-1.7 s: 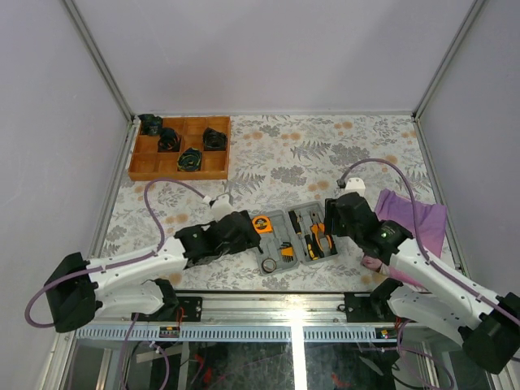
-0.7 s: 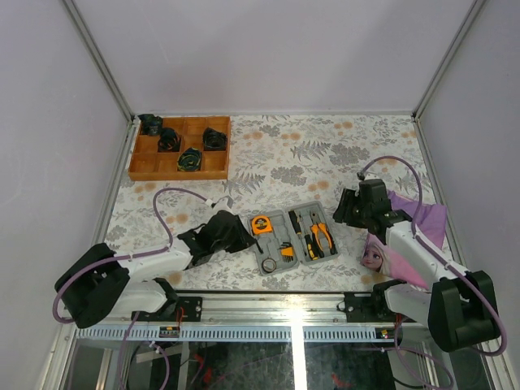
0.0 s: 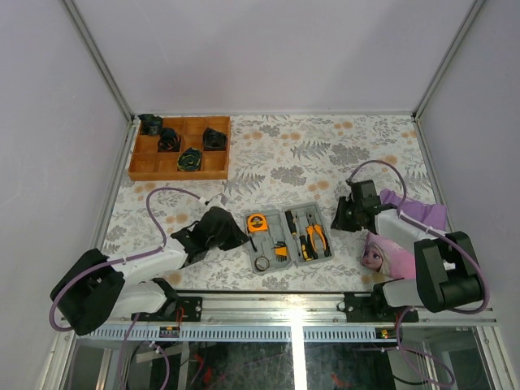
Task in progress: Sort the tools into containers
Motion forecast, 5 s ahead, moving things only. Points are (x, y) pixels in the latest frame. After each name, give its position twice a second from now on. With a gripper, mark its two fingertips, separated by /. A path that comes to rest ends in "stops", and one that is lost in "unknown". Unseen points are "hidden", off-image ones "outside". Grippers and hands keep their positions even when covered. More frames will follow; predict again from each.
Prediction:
grey tool case: (289, 238) (291, 238) (293, 238) (289, 238) (285, 238) (284, 237) (284, 234) (284, 236) (284, 238) (282, 245) (280, 249)
robot's left gripper: (247, 237)/(247, 237) (247, 238)/(247, 238) (253, 232)/(254, 232) (247, 233)/(247, 233) (244, 233)/(244, 233) (241, 235)/(241, 234) (251, 230)/(251, 230) (265, 221)/(265, 221) (273, 225)/(273, 225) (262, 239)/(263, 239) (255, 247)/(259, 245)
robot's right gripper: (332, 226)/(335, 226) (325, 230)/(325, 230) (320, 223)/(320, 223) (336, 231)/(336, 231) (325, 240)/(325, 240) (319, 241)/(319, 241) (310, 231)/(310, 231) (310, 230)/(310, 230) (302, 231)/(302, 231) (289, 238)/(289, 238) (281, 237)/(283, 237)

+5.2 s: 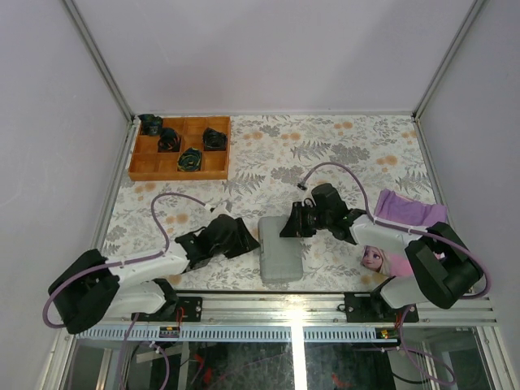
grey tool case: (280, 249) (278, 248) (276, 248) (275, 247) (274, 246) stops
robot's left gripper: (248, 247)/(258, 243) (246, 241)/(259, 236) (242, 248)/(255, 243) (242, 249)/(250, 245) (247, 248)/(250, 246) (252, 246)/(252, 246) (250, 247)/(250, 247) (251, 241)/(251, 241) (252, 240)/(252, 240) (254, 238)/(254, 238) (256, 239)/(256, 239)
robot's right gripper: (281, 234)/(283, 234) (273, 235)/(279, 234) (267, 239)/(272, 236) (263, 237)/(269, 234) (263, 240)/(270, 236) (268, 243)/(275, 239) (272, 230)/(282, 226) (274, 229)/(296, 222) (270, 231)/(295, 223) (262, 242)/(288, 233) (259, 243)/(285, 234)

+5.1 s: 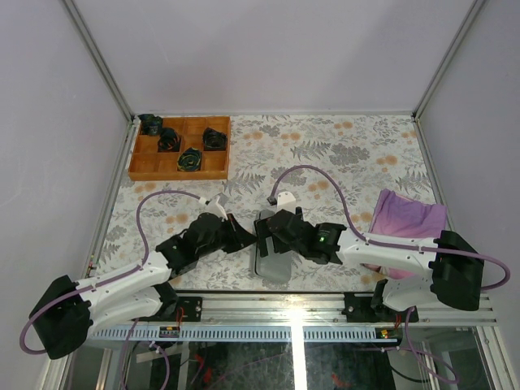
grey tool case: (271, 246) (271, 246) (275, 247) (280, 249) (283, 250) (280, 251) stops
robot's left gripper: (257, 238)/(257, 238) (257, 239)/(257, 238) (255, 239)/(255, 239) (254, 237)/(254, 237) (251, 239)/(252, 238) (245, 240)/(245, 240) (238, 242)/(238, 241) stops
robot's right gripper: (259, 243)/(284, 234) (259, 244)/(283, 236) (277, 243)/(296, 241) (300, 248)/(313, 249) (308, 251)/(321, 252) (308, 252)/(322, 253) (309, 248)/(323, 248) (299, 244)/(308, 243) (299, 246)/(309, 245) (301, 247)/(305, 246) (304, 243)/(312, 242)

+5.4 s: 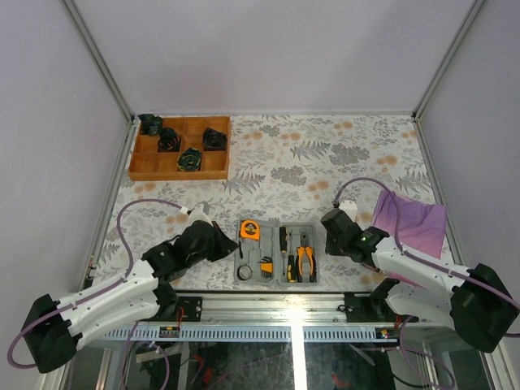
robot's left gripper: (236, 245)/(237, 245) (236, 248)/(237, 248) (234, 251)/(235, 251) (234, 250)/(234, 250) (238, 250)/(238, 250) (250, 239)/(251, 239) (254, 238)/(255, 238) (254, 242)/(254, 242) (248, 252)/(249, 252) (233, 250)/(245, 245) (253, 237)/(255, 237)
robot's right gripper: (328, 246)/(329, 246) (316, 252)/(316, 252) (313, 255)/(313, 255) (312, 254)/(312, 254) (302, 244)/(302, 244) (298, 244)/(298, 244) (290, 238)/(290, 238) (280, 240)/(281, 240) (270, 246)/(271, 246) (268, 240)/(270, 240) (269, 238)/(269, 238)

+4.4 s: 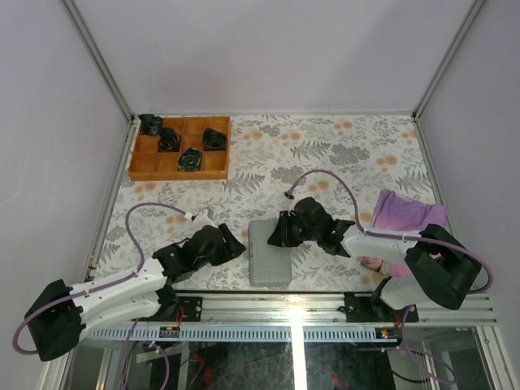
robot's left gripper: (233, 252)/(244, 247) (252, 236)/(254, 236) (259, 241)/(259, 241) (260, 240)/(260, 240) (241, 245)/(246, 244) (238, 255)/(244, 254) (235, 250)/(246, 246) (242, 254)/(249, 252) (248, 251)/(249, 251) (255, 241)/(256, 241) (266, 241)/(266, 241)
robot's right gripper: (269, 241)/(270, 241) (269, 238)/(269, 238) (269, 238)/(269, 238) (267, 238)/(267, 238) (268, 238)/(268, 238) (268, 238)/(268, 238) (268, 238)/(268, 238) (268, 238)/(268, 238) (279, 239)/(282, 238) (299, 243)/(302, 242) (299, 249)/(303, 248)

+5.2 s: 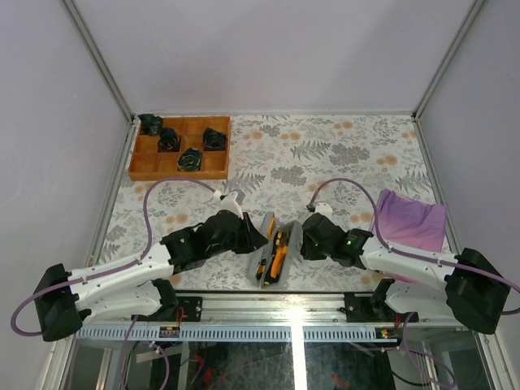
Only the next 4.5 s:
orange hex key set: (261, 270) (266, 269) (282, 269) stops
robot's left gripper: (266, 240)/(266, 240) (262, 233)/(263, 233) (241, 244)/(243, 243) (224, 250)/(244, 240) (222, 176)/(241, 160) (215, 170)/(233, 153) (213, 169)/(229, 152) (212, 168)/(229, 152) (212, 170)/(229, 153) (209, 187)/(228, 171)
robot's right gripper: (302, 251)/(305, 251) (307, 252)/(310, 251) (313, 250)/(317, 250) (313, 245)/(319, 245) (295, 246)/(304, 244) (288, 250)/(299, 246) (282, 252)/(297, 240) (282, 255)/(295, 249) (280, 259)/(294, 257) (277, 269)/(291, 266)

